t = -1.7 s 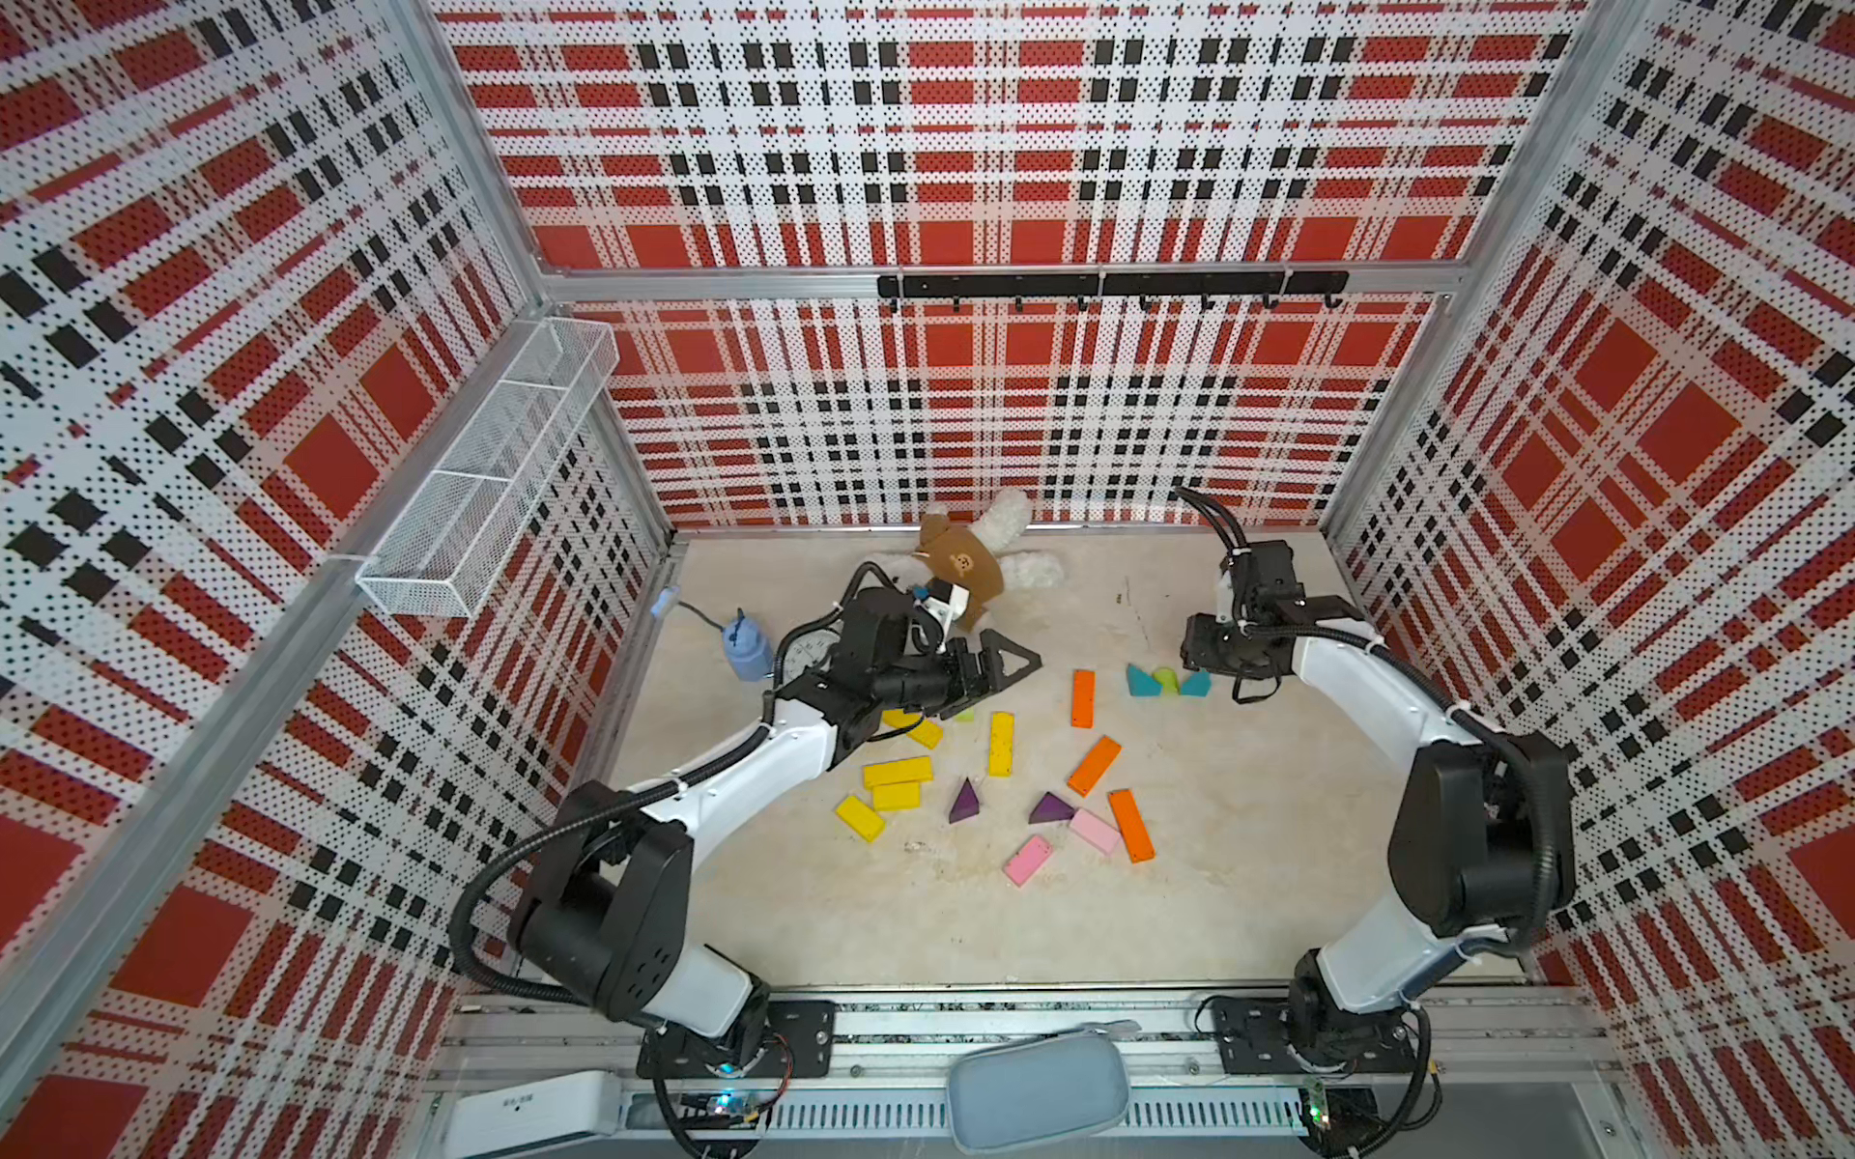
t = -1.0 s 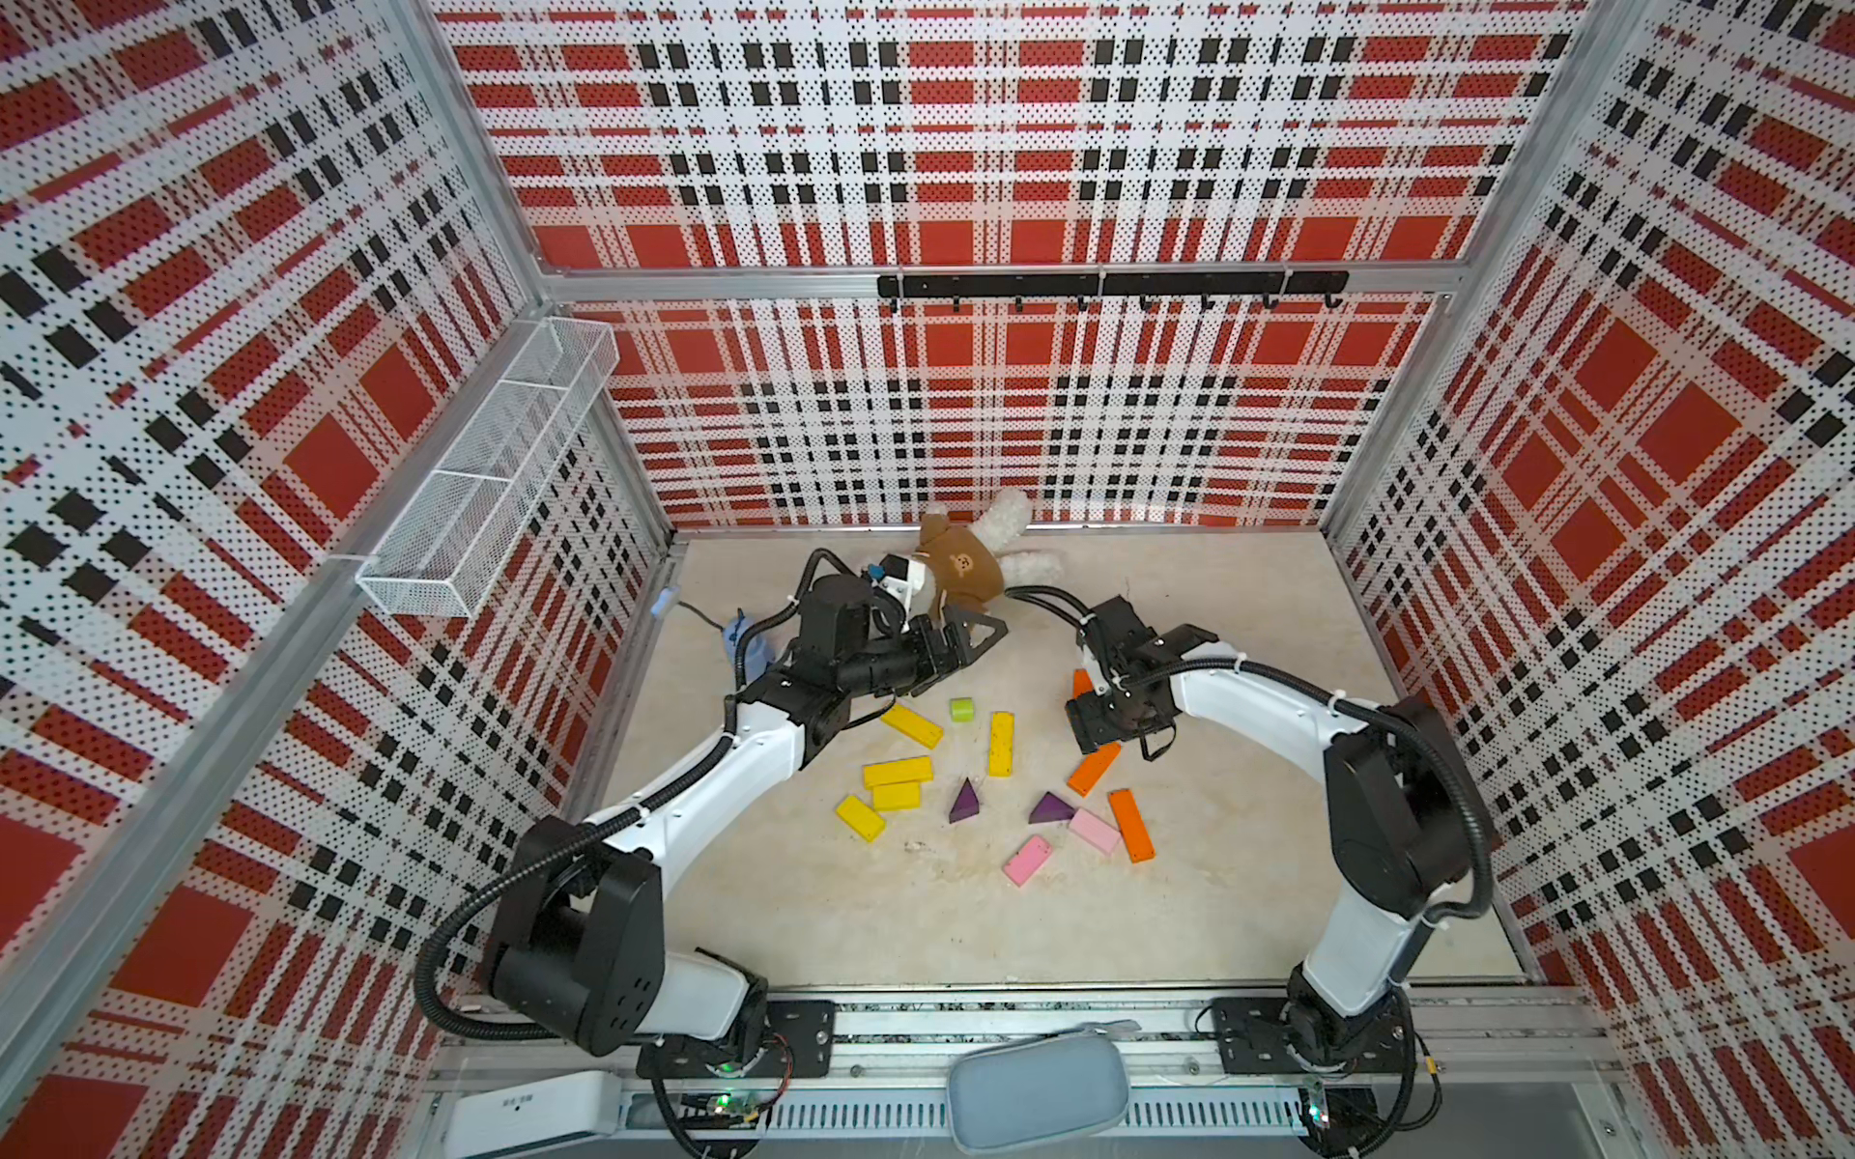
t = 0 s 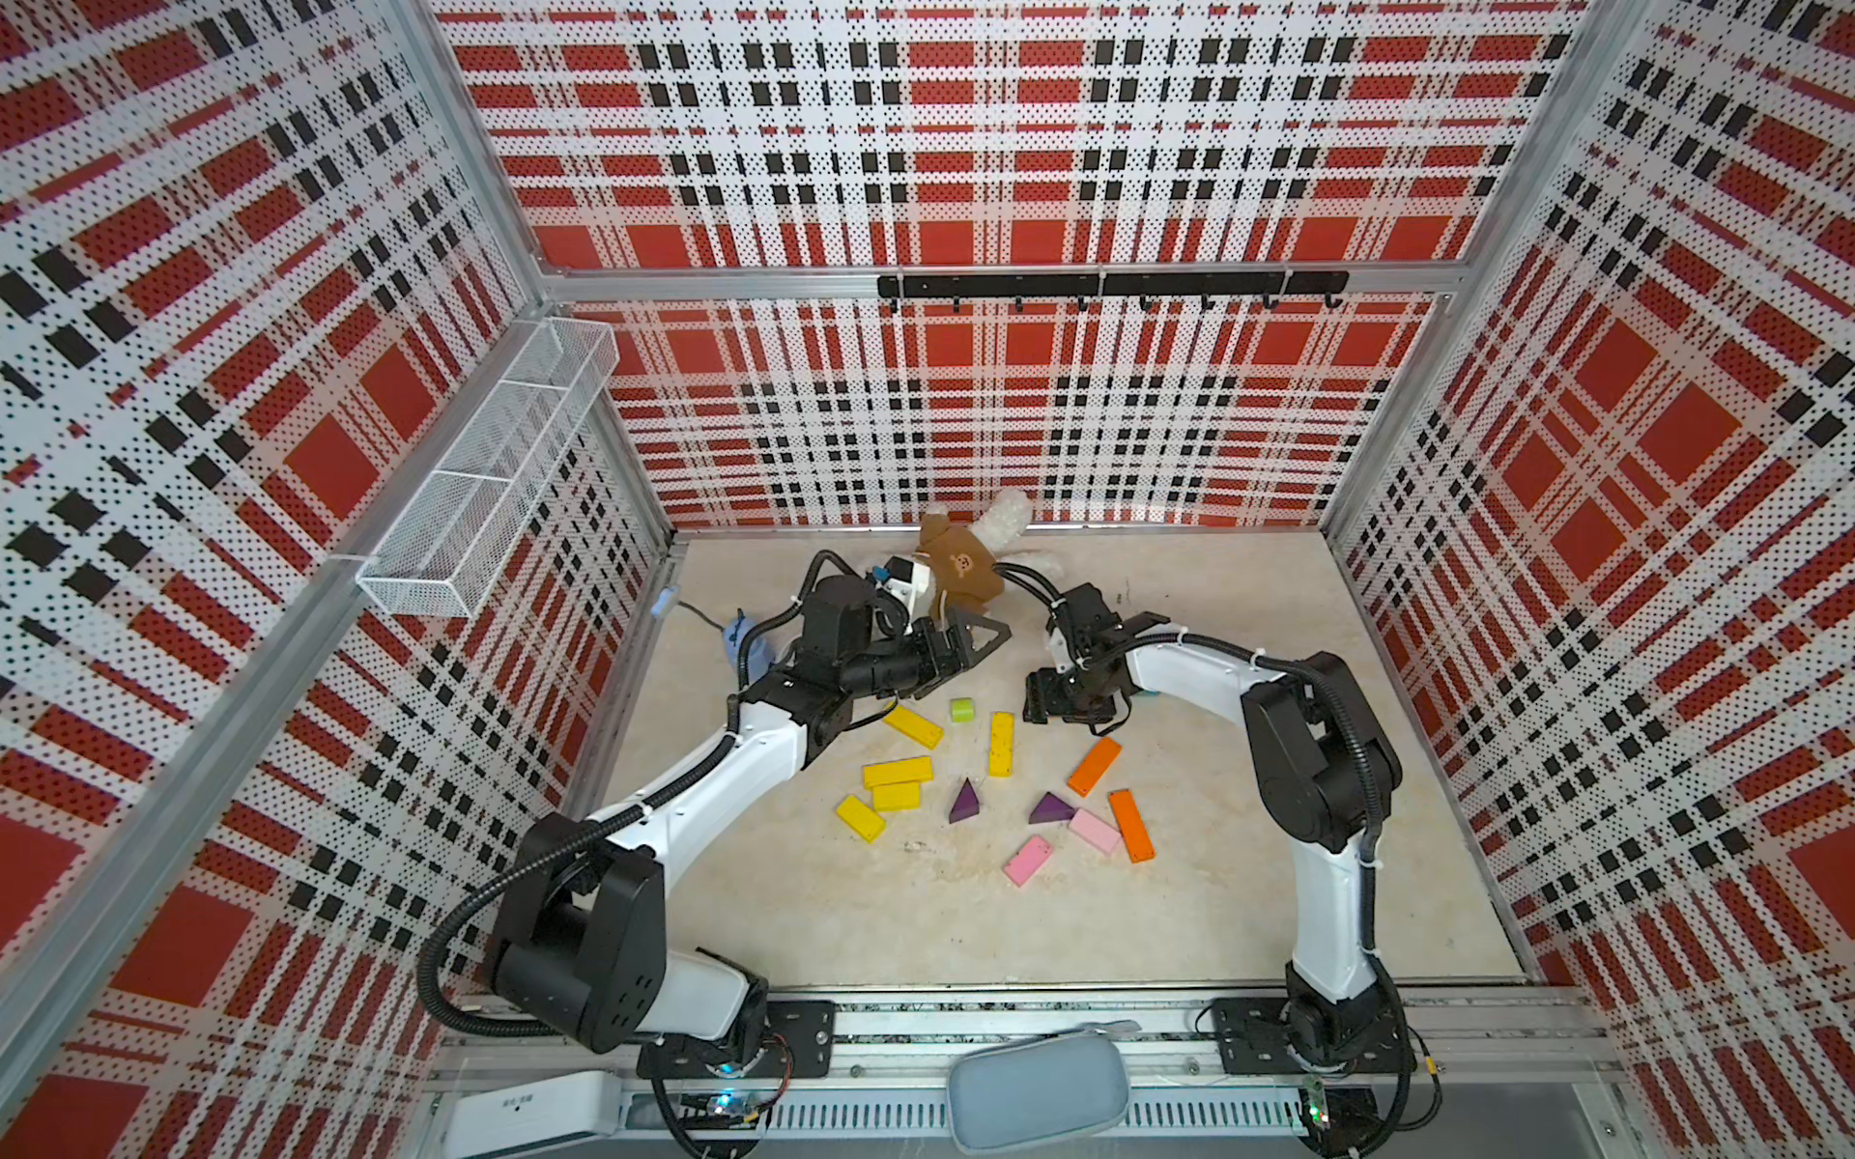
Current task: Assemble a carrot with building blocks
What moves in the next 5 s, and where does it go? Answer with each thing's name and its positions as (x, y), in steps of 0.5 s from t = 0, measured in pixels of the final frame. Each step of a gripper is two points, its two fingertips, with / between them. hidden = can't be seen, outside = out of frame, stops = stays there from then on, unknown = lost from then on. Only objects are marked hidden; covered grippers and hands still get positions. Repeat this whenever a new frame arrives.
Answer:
robot's left gripper: (970, 658)/(1009, 632) (971, 659)/(1010, 633) (976, 663)/(1016, 638) (979, 666)/(1019, 641) (981, 668)/(1021, 642) (982, 670)/(1022, 644) (982, 670)/(1023, 645) (987, 673)/(1027, 648) (996, 680)/(1036, 656) stops
robot's right gripper: (1024, 717)/(1065, 718) (1036, 706)/(1090, 704) (1043, 685)/(1108, 683) (1041, 687)/(1105, 687) (1042, 693)/(1105, 692) (1044, 697)/(1104, 697) (1046, 696)/(1104, 696) (1072, 681)/(1133, 679) (1154, 723)/(1218, 724) (1140, 716)/(1200, 714) (1141, 709)/(1200, 708)

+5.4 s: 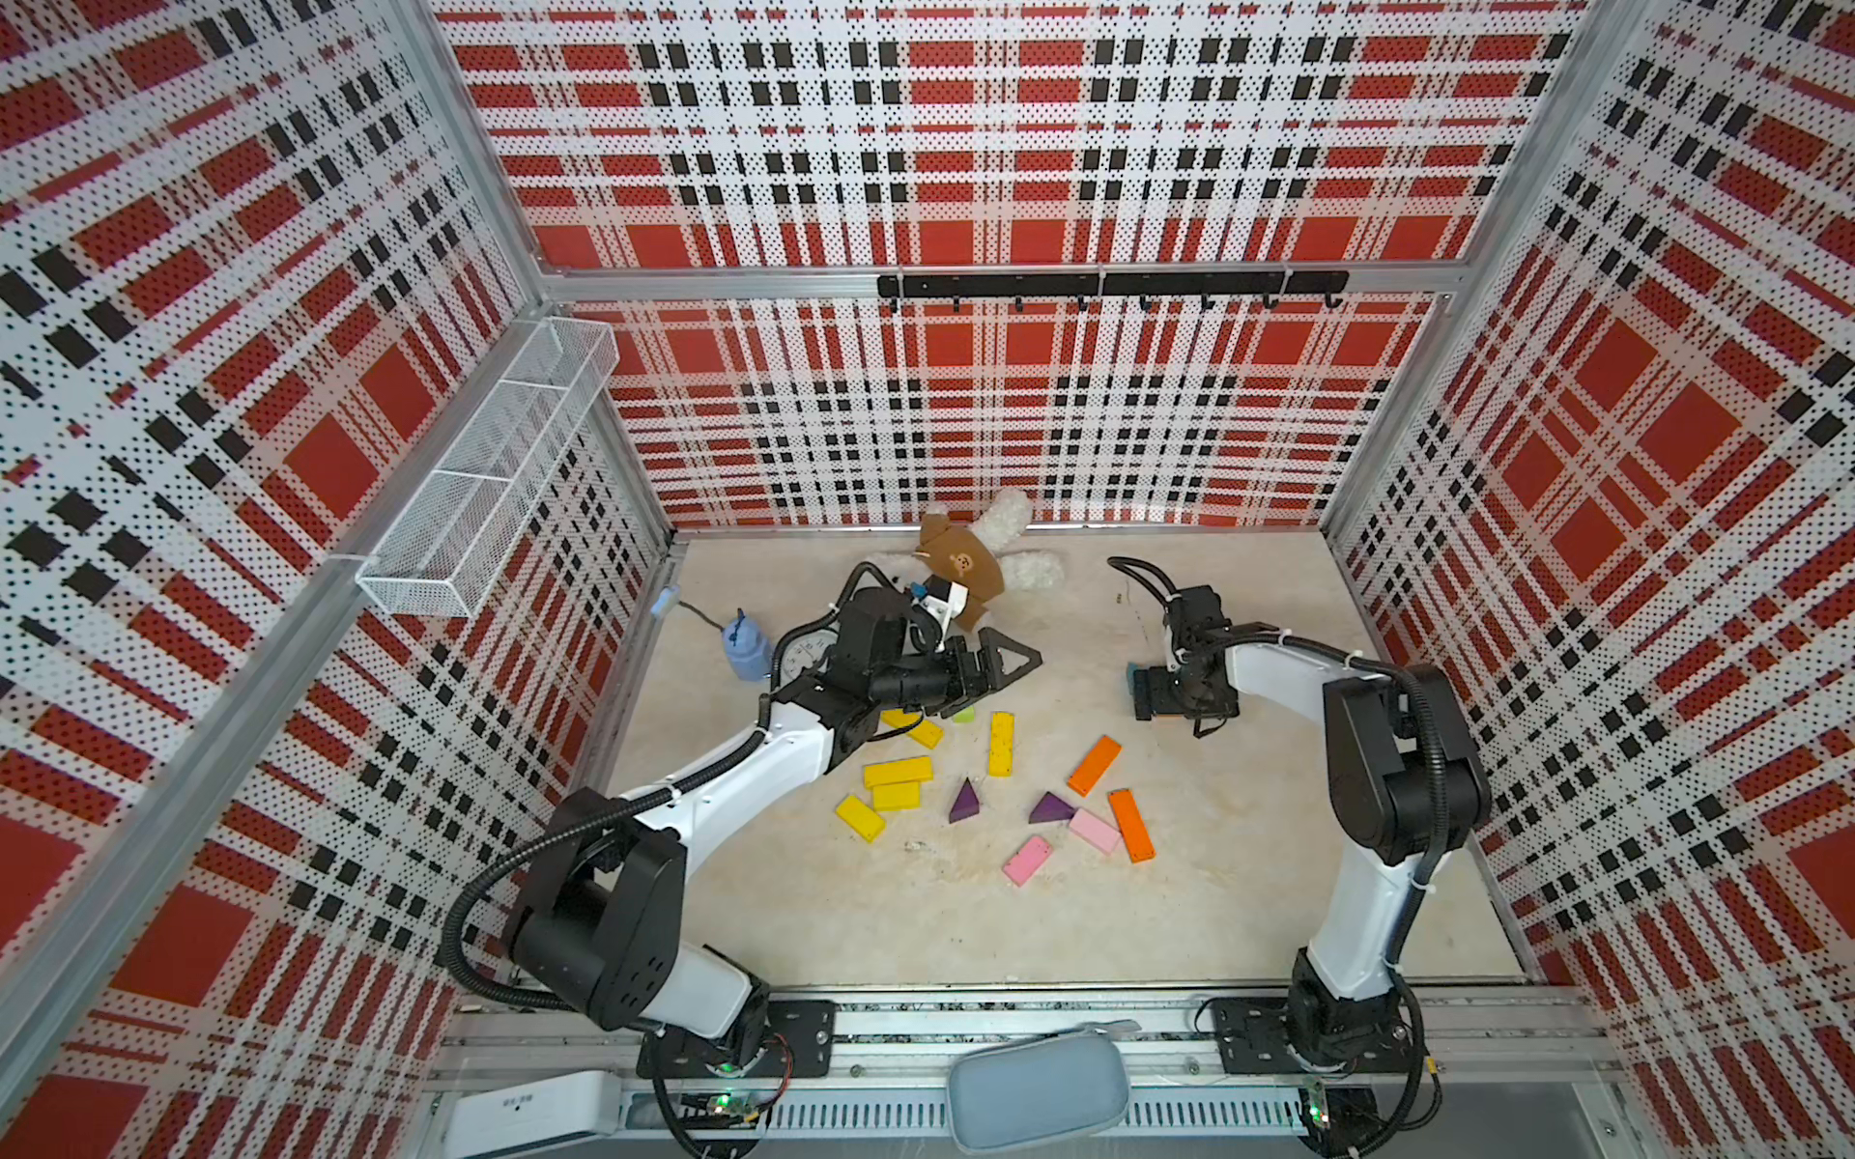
robot's left gripper: (1000, 683)/(1040, 660) (1004, 688)/(1045, 665) (1006, 689)/(1047, 667) (1010, 692)/(1051, 670) (1011, 693)/(1052, 672) (1011, 693)/(1053, 672) (1012, 693)/(1054, 673) (997, 684)/(1042, 665) (854, 599)/(902, 565) (891, 645)/(926, 607) (943, 702)/(981, 661)
robot's right gripper: (1140, 708)/(1199, 707) (1139, 705)/(1199, 705) (1138, 705)/(1202, 706) (1157, 713)/(1217, 717) (1164, 719)/(1224, 722) (1171, 718)/(1232, 720) (1174, 716)/(1235, 718) (1165, 713)/(1227, 714) (1117, 765)/(1179, 752) (1092, 789)/(1151, 768) (1077, 796)/(1136, 768)

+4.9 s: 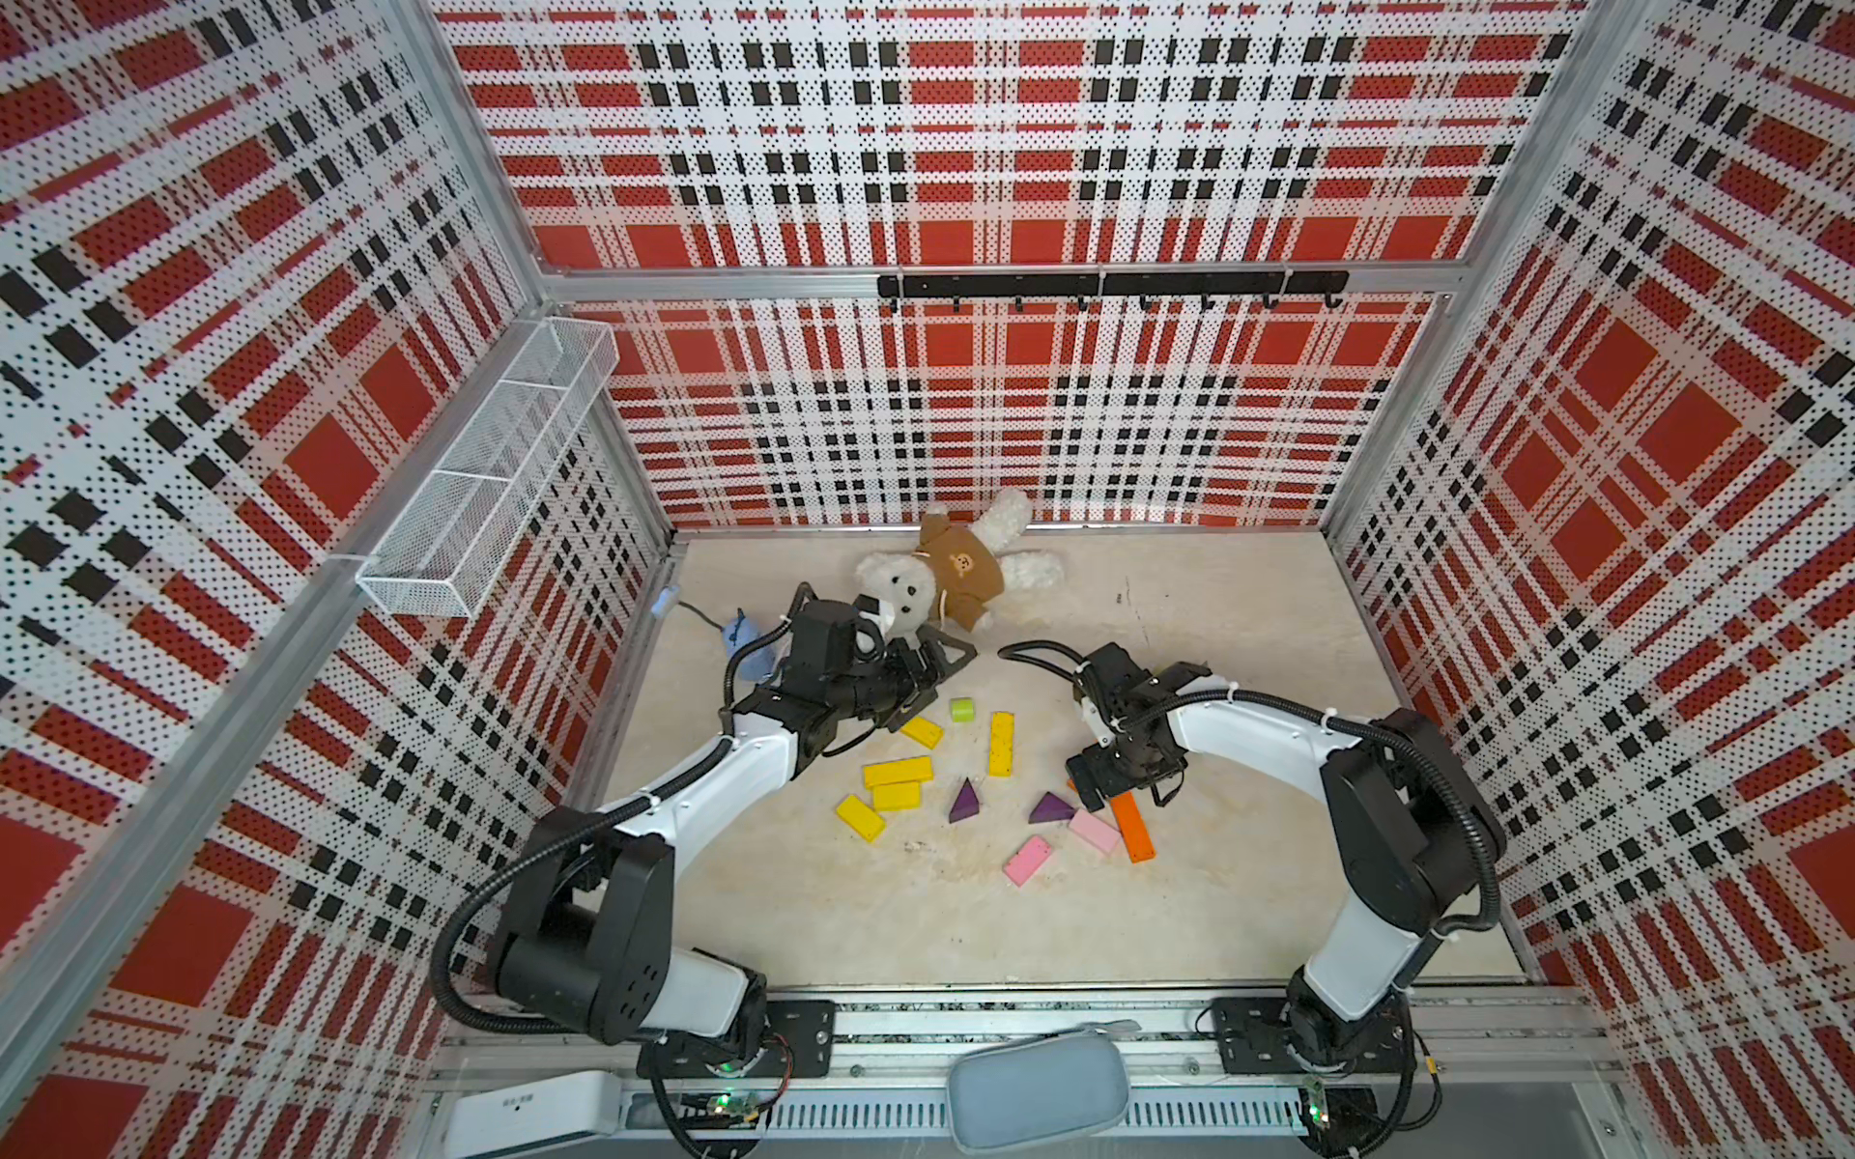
orange rectangular block: (1093, 765) hidden (1104, 759) (1104, 759) (1130, 745) (1171, 724) stops
robot's left gripper: (936, 691)/(973, 651) (953, 701)/(988, 660) (961, 694)/(991, 651) (963, 694)/(992, 650) (965, 695)/(994, 651) (973, 699)/(1002, 656) (985, 706)/(1015, 665) stops
robot's right gripper: (1082, 800)/(1140, 773) (1072, 776)/(1130, 745) (1074, 762)/(1134, 738) (1073, 762)/(1130, 746) (1105, 742)/(1165, 731) (1146, 721)/(1207, 717) stops

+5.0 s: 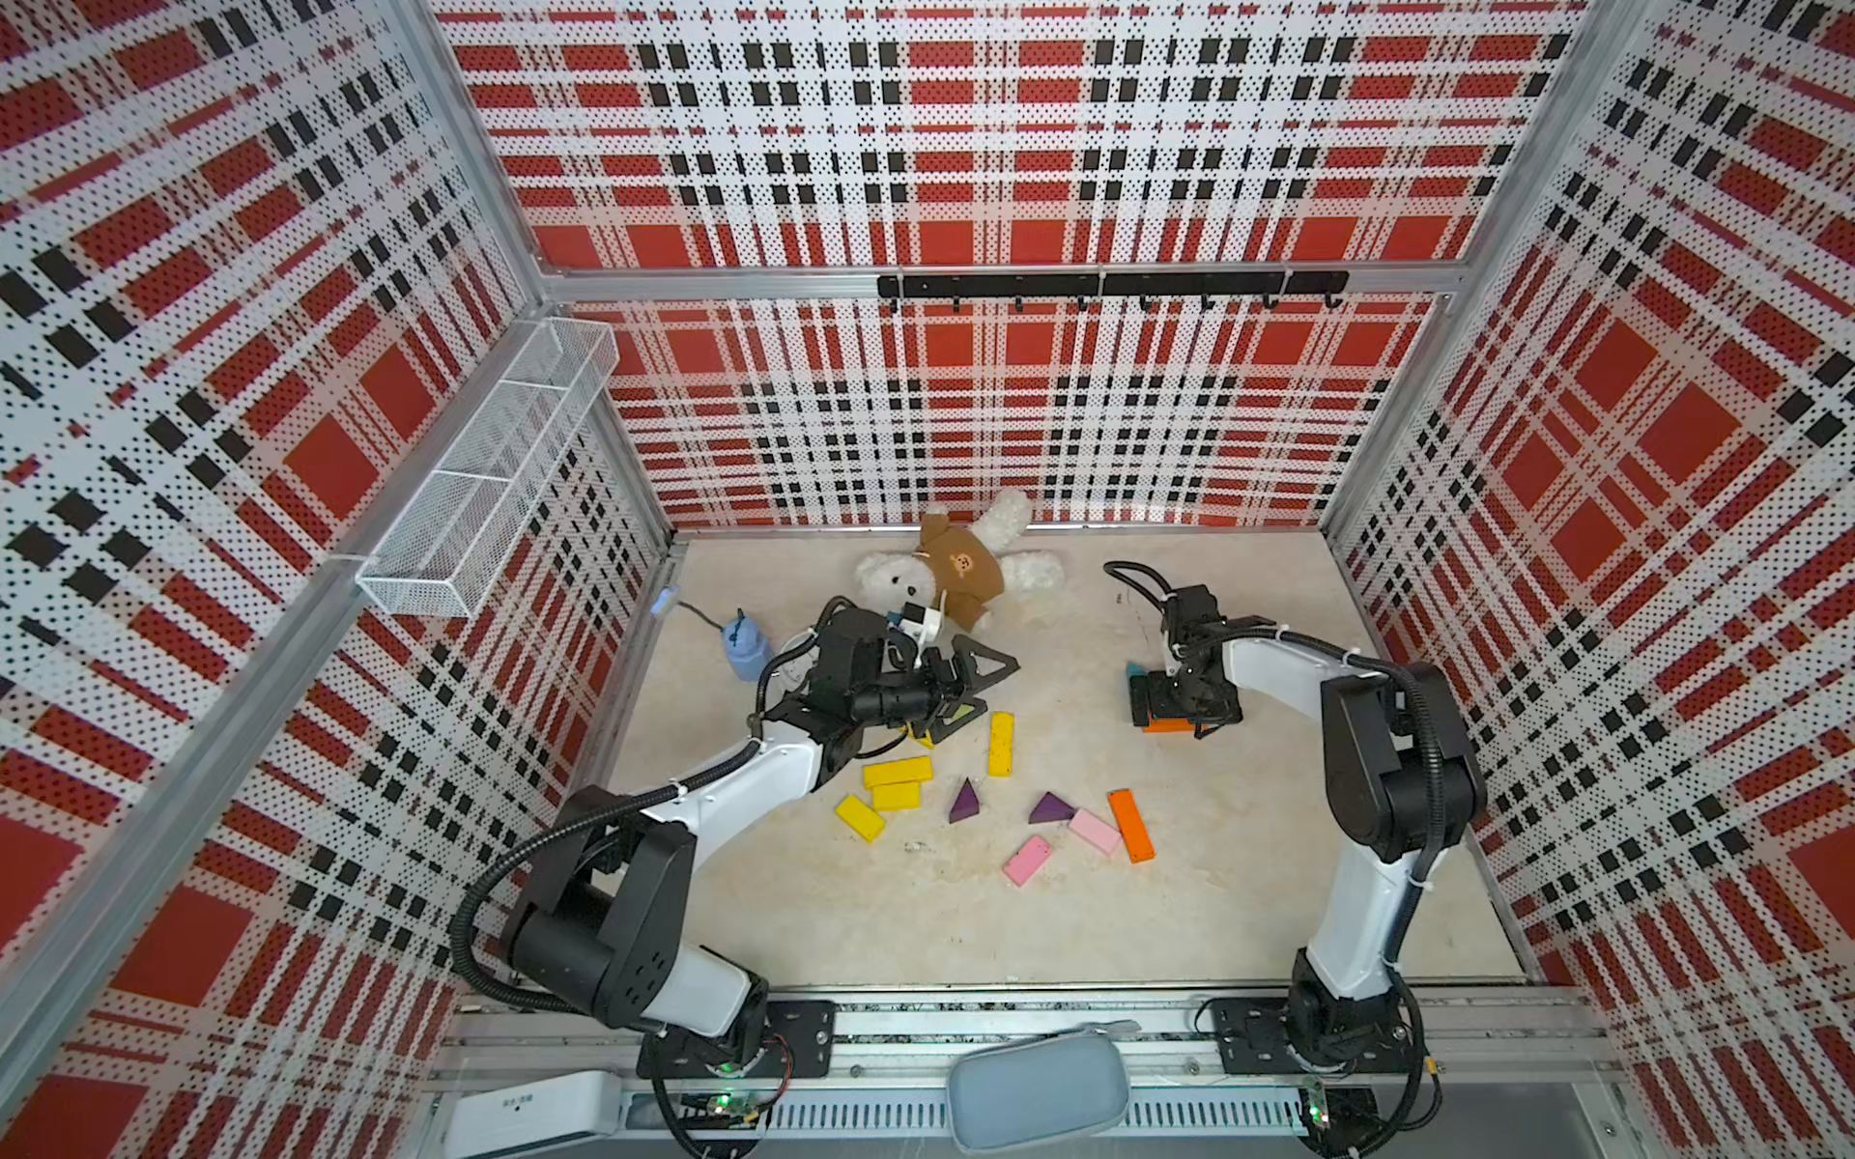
robot's left gripper: (987, 705)/(1016, 665) (988, 706)/(1018, 666) (989, 707)/(1019, 666) (990, 707)/(1020, 667) (990, 708)/(1020, 667) (990, 707)/(1020, 667) (990, 708)/(1020, 667) (991, 707)/(1020, 667) (991, 707)/(1021, 668) (993, 705)/(1022, 667) (989, 643)/(1031, 606)
robot's right gripper: (1138, 718)/(1202, 716) (1140, 729)/(1205, 729) (1143, 727)/(1203, 728) (1143, 727)/(1203, 728) (1143, 727)/(1203, 727) (1143, 727)/(1203, 727) (1143, 726)/(1202, 726) (1142, 726)/(1203, 725) (1141, 726)/(1204, 725) (1140, 719)/(1206, 717) (1115, 763)/(1172, 753)

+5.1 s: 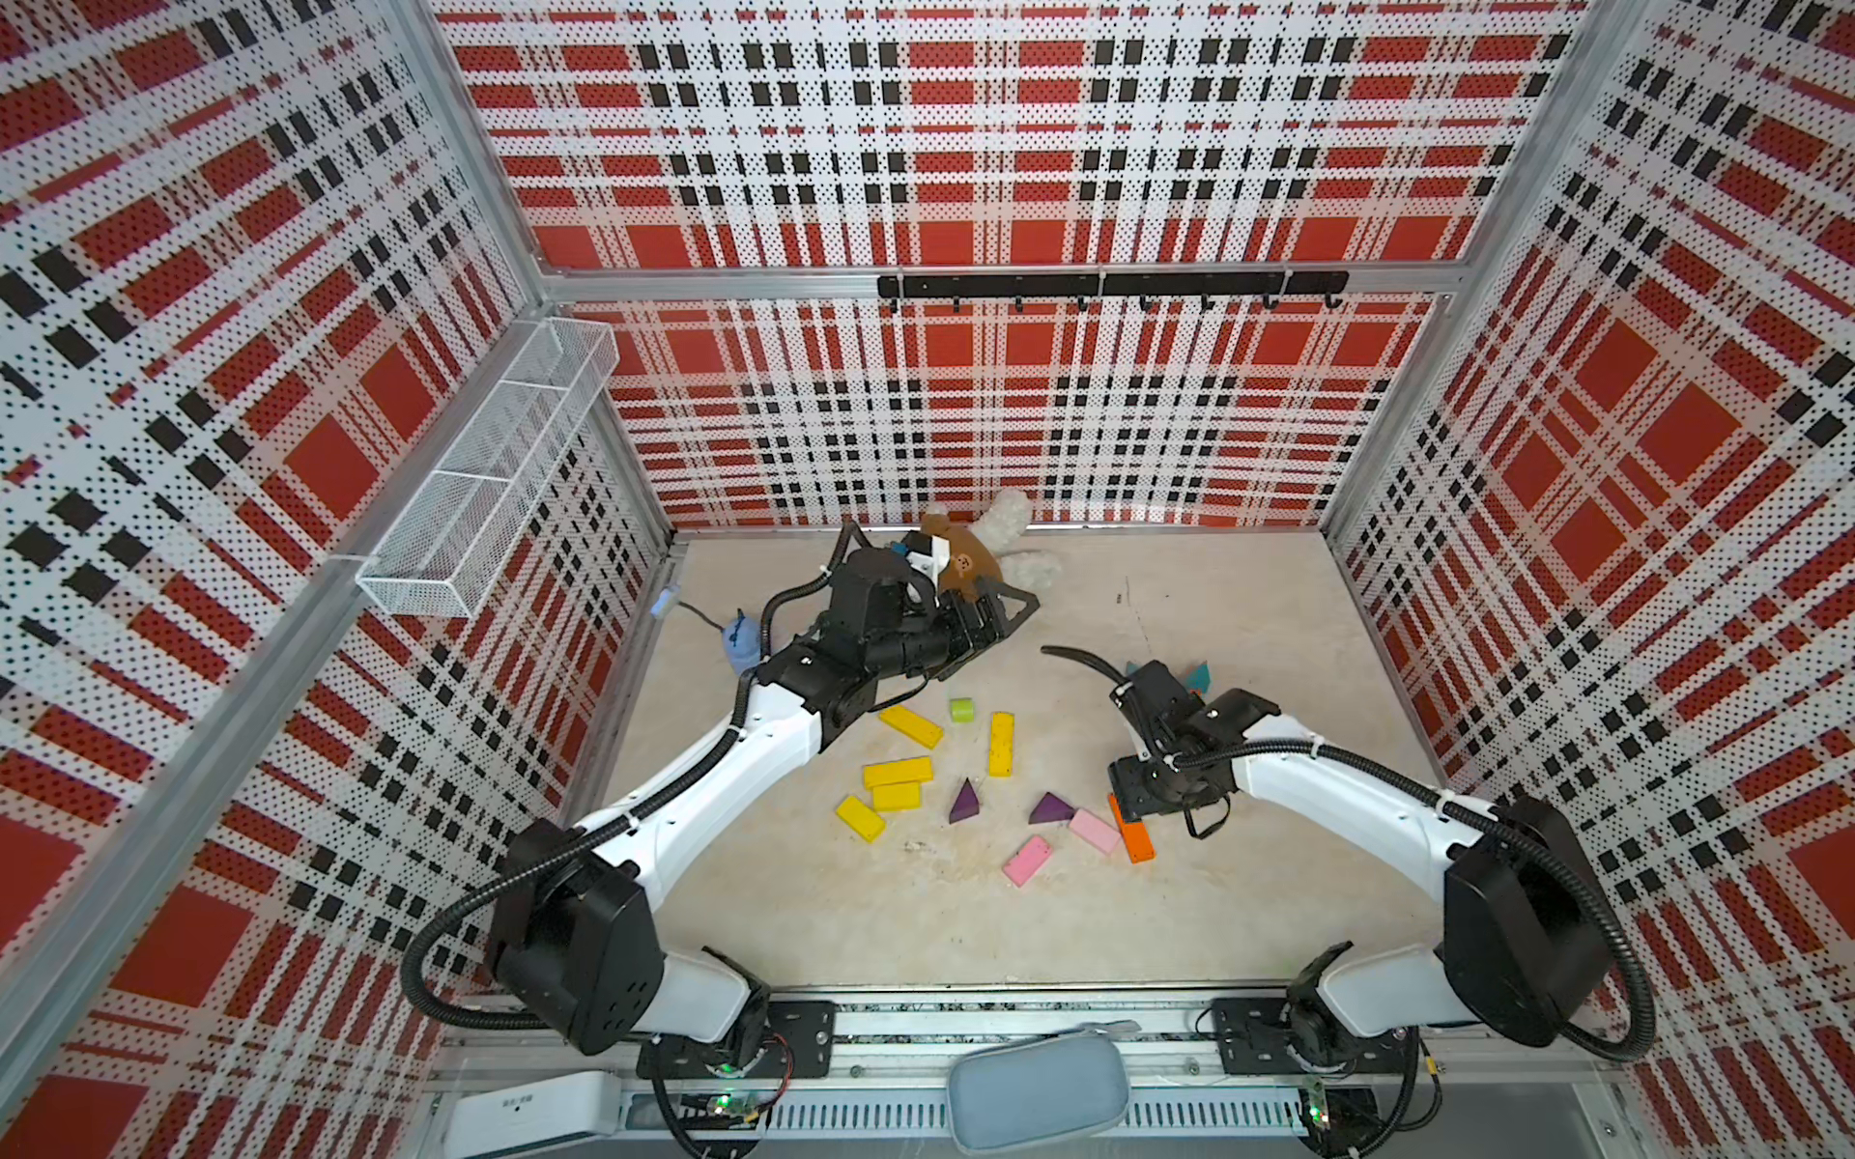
orange rectangular block: (1130, 826) (1130, 820) (1133, 815) (1136, 814) (1136, 814) (1138, 812) (1159, 775) (1173, 742) stops
robot's left gripper: (988, 634)/(1034, 600) (977, 675)/(1025, 642) (984, 675)/(1030, 641) (988, 677)/(1033, 644) (993, 677)/(1038, 644) (996, 681)/(1041, 648) (998, 681)/(1042, 648) (1035, 713)/(1081, 685) stops
robot's right gripper: (1121, 803)/(1170, 793) (1125, 861)/(1171, 852) (1153, 839)/(1202, 835) (1115, 814)/(1185, 806) (1098, 811)/(1165, 798) (1109, 817)/(1171, 805) (1125, 782)/(1188, 775) (1146, 740)/(1208, 738) stops

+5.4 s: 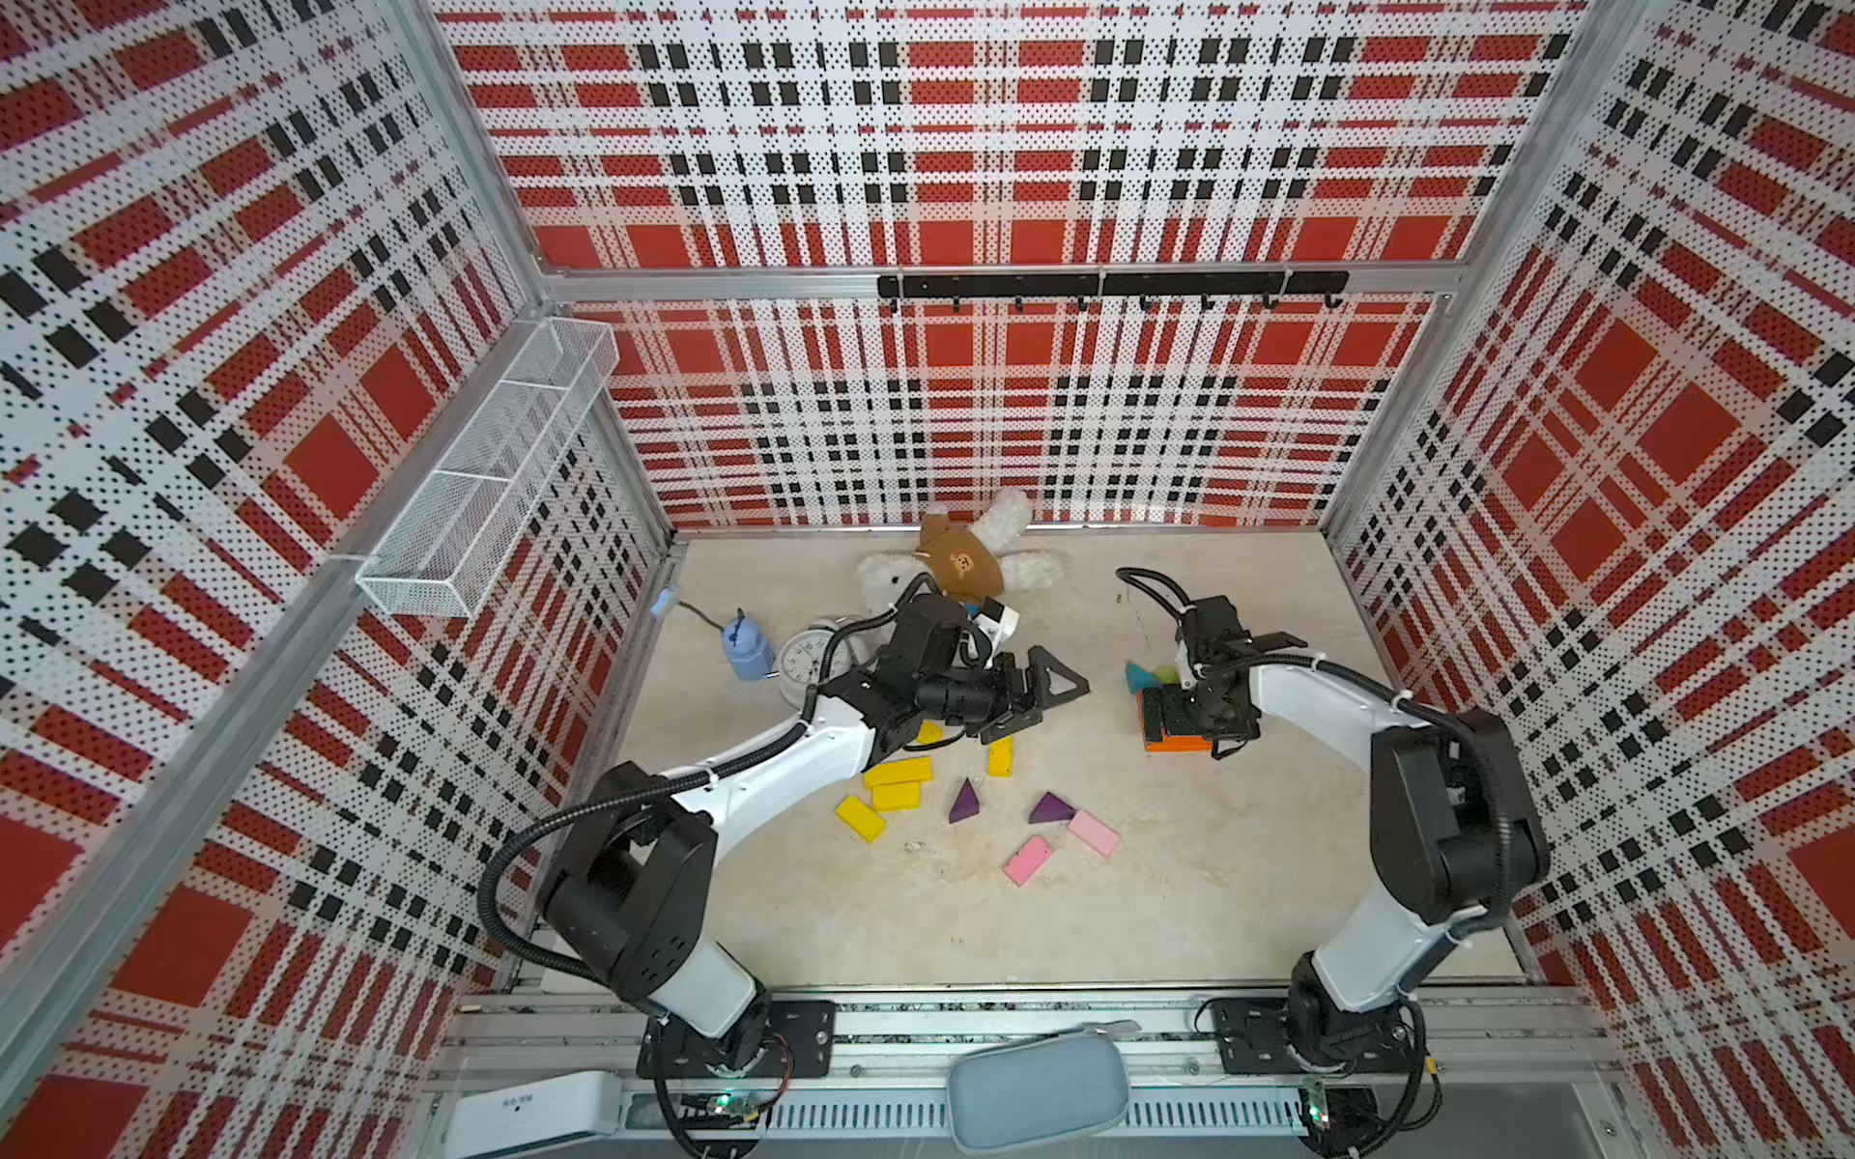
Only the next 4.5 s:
robot's left gripper: (1043, 715)/(1087, 687) (1044, 716)/(1089, 689) (1044, 717)/(1089, 689) (1044, 717)/(1089, 689) (1045, 717)/(1090, 690) (990, 674)/(1031, 639) (980, 665)/(1025, 635) (997, 687)/(1049, 664) (1001, 702)/(1056, 681) (1000, 700)/(1056, 678)
robot's right gripper: (1149, 730)/(1216, 729) (1176, 763)/(1231, 768) (1191, 762)/(1249, 769) (1188, 754)/(1247, 761) (1185, 752)/(1244, 760) (1114, 768)/(1179, 768) (1103, 795)/(1170, 799) (1086, 828)/(1160, 827) (1090, 819)/(1166, 817) (1060, 818)/(1133, 814)

